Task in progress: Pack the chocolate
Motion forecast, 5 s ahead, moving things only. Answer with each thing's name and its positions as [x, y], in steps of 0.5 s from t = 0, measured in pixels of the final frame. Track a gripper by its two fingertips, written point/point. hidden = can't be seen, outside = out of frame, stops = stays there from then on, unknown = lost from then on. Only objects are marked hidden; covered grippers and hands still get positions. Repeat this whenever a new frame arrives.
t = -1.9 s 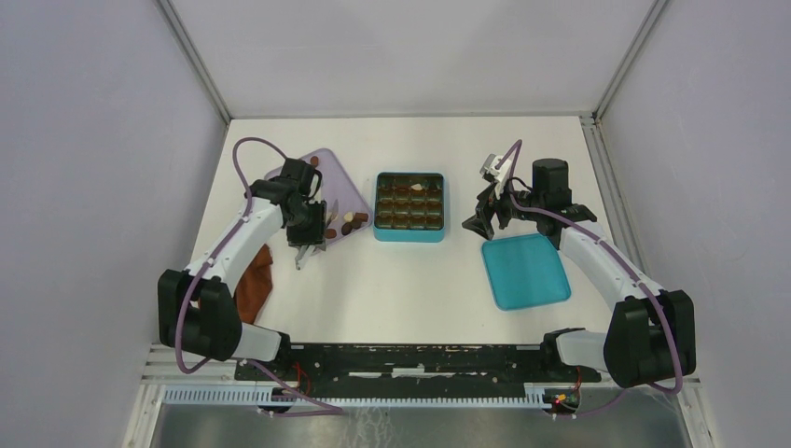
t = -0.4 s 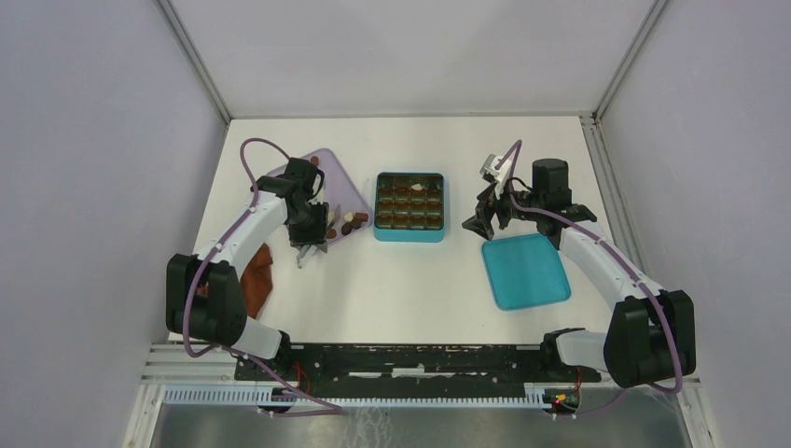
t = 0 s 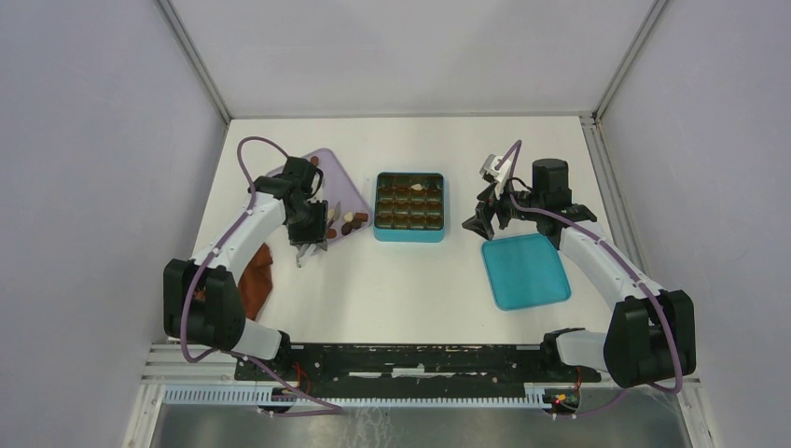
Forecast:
metal tongs with white handle: [316, 238] [326, 225] [351, 223] [366, 223] [367, 222] [368, 222] [368, 222] [368, 220] [368, 210] [353, 212] [323, 227]
white chocolate piece: [331, 214] [343, 196] [369, 193] [384, 194] [385, 194] [385, 195] stops
robot's left gripper: [313, 248]/[325, 248] [322, 238]/[333, 237] [351, 236]/[362, 236] [364, 229]/[376, 230] [363, 231]/[375, 232] [364, 231]/[376, 233] [363, 230]/[376, 232] [362, 229]/[376, 230] [365, 224]/[375, 226] [356, 228]/[364, 229] [319, 237]/[327, 236]

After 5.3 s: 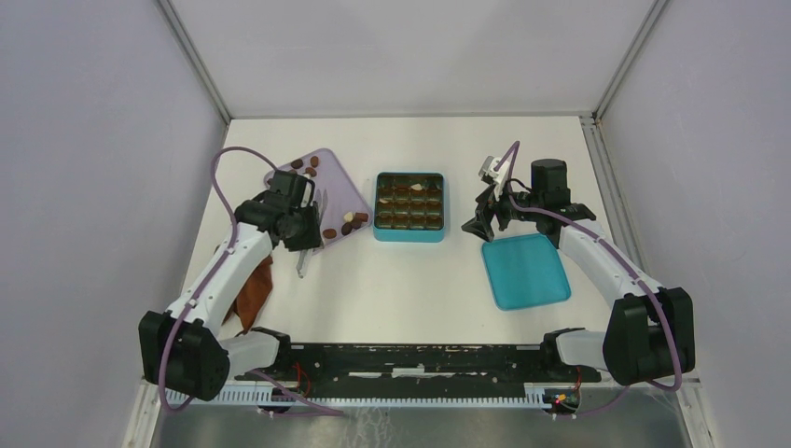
robot's right gripper: [463, 226]/[475, 200] [463, 226]/[475, 200] [463, 226]/[475, 200] [463, 226]/[475, 200] [463, 226]/[475, 199] [462, 226]/[474, 200] [462, 226]/[474, 200] [462, 226]/[474, 200] [462, 226]/[474, 200] [453, 215]/[470, 196] [446, 188]/[456, 186]

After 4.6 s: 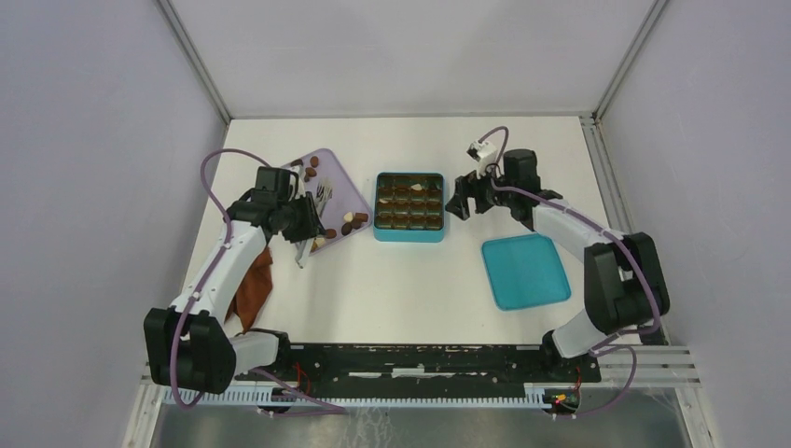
metal tongs with white handle: [314, 224] [313, 224] [313, 224] [321, 222] [335, 208] [360, 213] [373, 225] [374, 226] [368, 223] [357, 216] [335, 230]
teal chocolate box: [409, 207] [410, 207] [410, 207] [415, 207] [415, 184] [414, 191] [415, 199] [414, 203] [415, 208] [418, 215] [419, 217]
white chocolate piece: [384, 200] [384, 201] [384, 202] [388, 205] [388, 184] [386, 192] [388, 202] [386, 207] [387, 210] stops
brown chocolate piece: [324, 191] [324, 188] [324, 184] [335, 181] [353, 160] [384, 168] [399, 184] [399, 189] [400, 194] [403, 201] [404, 203]
robot's left gripper: [318, 235]/[325, 233] [318, 237]/[325, 235] [318, 236]/[325, 234] [327, 233]/[334, 232] [342, 222]/[347, 221] [372, 230]/[378, 230] [376, 239]/[382, 239] [378, 238]/[384, 238] [376, 238]/[385, 238] [367, 225]/[375, 226] [336, 242]/[348, 242]
robot's right gripper: [446, 207]/[466, 193] [444, 190]/[455, 188] [440, 190]/[444, 189] [445, 184]/[445, 184] [446, 159]/[446, 159] [445, 167]/[445, 167] [444, 171]/[444, 171] [443, 177]/[443, 177] [442, 183]/[442, 183] [447, 193]/[448, 193] [443, 194]/[457, 194]

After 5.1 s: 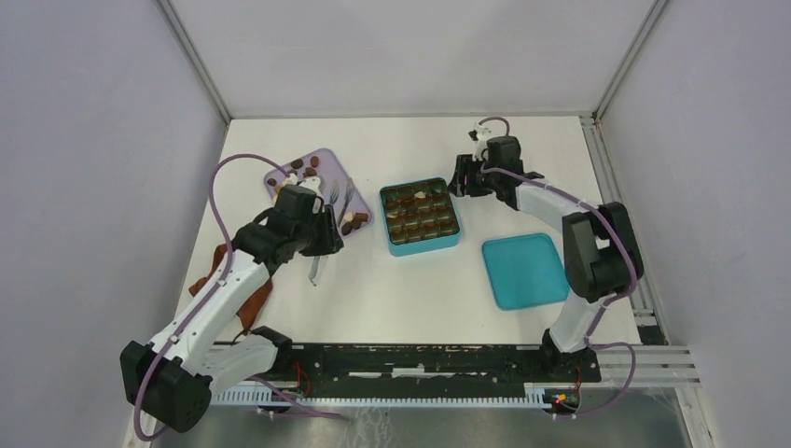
metal tongs with white handle: [329, 235] [308, 224] [294, 223] [288, 226] [289, 226] [290, 228] [290, 227] [296, 229] [302, 231] stops
dark chocolate piece: hidden hidden hidden [300, 204] [300, 204] [300, 204] [300, 204] [306, 200] [312, 195] [315, 188] [317, 185]
robot's left gripper: [329, 244]/[341, 243] [302, 233]/[315, 232] [289, 237]/[303, 236] [285, 244]/[299, 242] [290, 247]/[301, 245] [291, 249]/[301, 248] [293, 248]/[301, 246] [300, 247]/[308, 245] [309, 244]/[316, 241] [313, 242]/[320, 239] [315, 246]/[322, 244]
robot's right gripper: [449, 188]/[465, 186] [447, 190]/[455, 166] [445, 223]/[448, 198] [445, 225]/[447, 201] [445, 226]/[447, 202] [445, 226]/[447, 202] [445, 226]/[447, 202] [445, 226]/[447, 202] [446, 223]/[449, 198] [439, 202]/[450, 179] [446, 186]/[459, 179]

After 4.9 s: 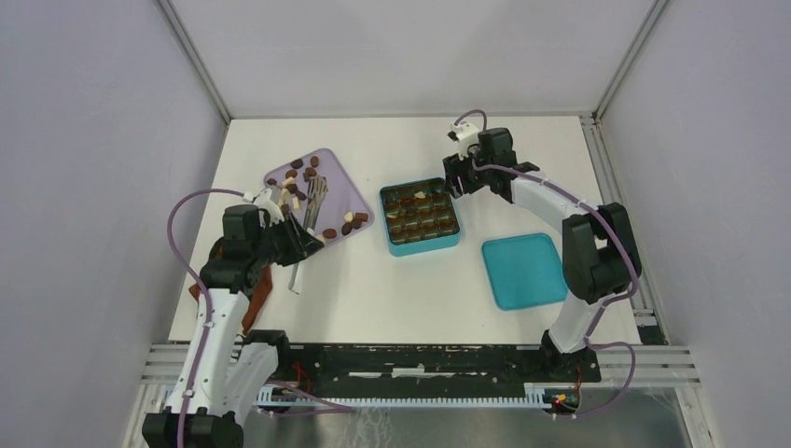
metal tongs with white handle: [307, 234] [307, 237] [309, 239] [313, 238] [319, 235] [327, 235] [367, 255] [381, 261] [388, 259] [387, 255] [384, 247]
teal chocolate box: [419, 217] [421, 217] [424, 220] [426, 203] [420, 199] [424, 244] [427, 250] stops
white chocolate piece: [392, 214] [393, 216] [397, 222] [398, 209] [394, 208] [399, 256] stops
brown chocolate piece: [404, 203] [405, 204] [407, 208] [408, 192] [399, 189] [403, 238] [406, 245] stops
dark chocolate piece: [318, 184] [318, 187] [321, 189] [327, 186] [338, 180] [352, 179] [400, 211] [414, 228] [417, 231] [417, 235] [418, 238]
robot's left gripper: [315, 246]/[322, 243] [315, 248]/[321, 246] [316, 251]/[322, 249] [321, 251]/[327, 249] [328, 249]/[333, 248] [335, 249]/[340, 249] [369, 271]/[375, 272] [383, 275]/[389, 277] [390, 276]/[397, 277] [388, 274]/[398, 276] [386, 266]/[395, 269]
robot's right gripper: [446, 188]/[461, 178] [441, 181]/[452, 177] [442, 182]/[443, 182] [442, 152]/[443, 151] [432, 145]/[432, 144] [428, 195]/[428, 195] [430, 205]/[430, 205] [428, 206]/[435, 200] [435, 200]/[442, 194] [436, 197]/[443, 191] [437, 191]/[445, 183]

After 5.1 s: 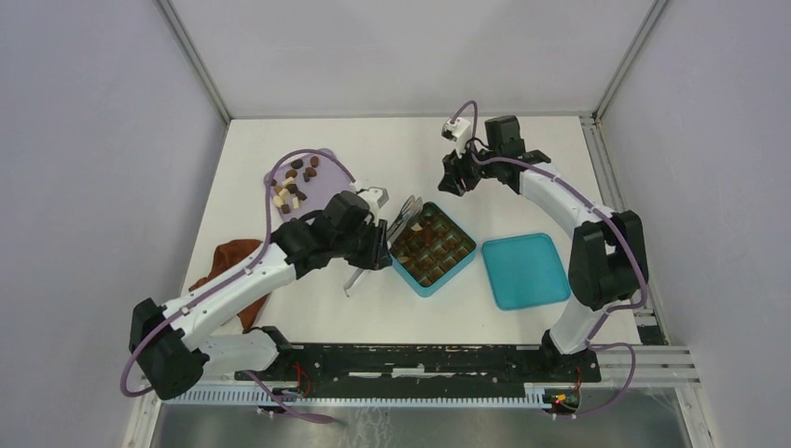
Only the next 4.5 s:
metal tongs with white handle: [383, 245] [325, 213] [306, 215] [306, 217] [307, 216] [307, 215] [309, 214] [312, 213] stops
robot's left gripper: [381, 258]/[390, 260] [321, 223]/[329, 220] [315, 231]/[322, 226] [316, 235]/[323, 229] [316, 231]/[322, 225] [315, 231]/[321, 225] [316, 231]/[323, 224] [318, 230]/[324, 224] [321, 224]/[327, 217] [318, 223]/[325, 217]
robot's right gripper: [439, 187]/[447, 176] [443, 194]/[448, 178] [440, 212]/[443, 196] stops

